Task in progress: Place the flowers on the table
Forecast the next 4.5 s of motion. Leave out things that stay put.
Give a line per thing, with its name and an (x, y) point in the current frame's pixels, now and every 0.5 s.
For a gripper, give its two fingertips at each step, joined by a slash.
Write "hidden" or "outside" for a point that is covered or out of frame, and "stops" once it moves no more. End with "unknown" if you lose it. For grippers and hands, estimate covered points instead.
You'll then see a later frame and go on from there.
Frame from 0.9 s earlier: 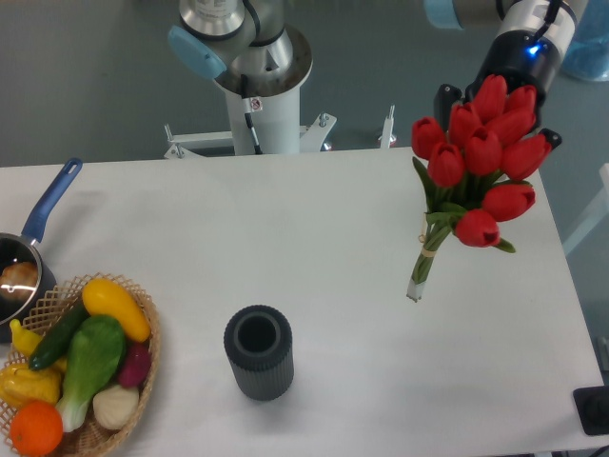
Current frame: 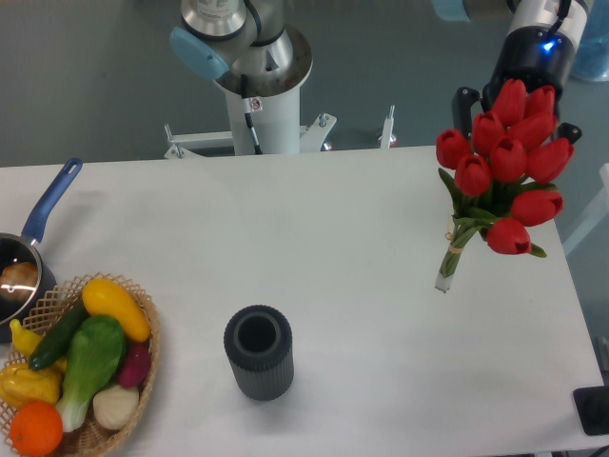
bouquet of red tulips: (503, 178) (504, 211) (479, 264) (427, 319) (411, 329) (400, 336) (389, 343) (382, 346) stops
gripper: (504, 198)/(471, 186) (513, 218)/(480, 214) (497, 245)/(468, 245) (452, 295)/(428, 292) (437, 308)/(414, 303) (403, 330)/(382, 323) (399, 335)/(374, 327) (411, 337)/(376, 326) (429, 337)/(378, 322) (424, 325)/(372, 310)

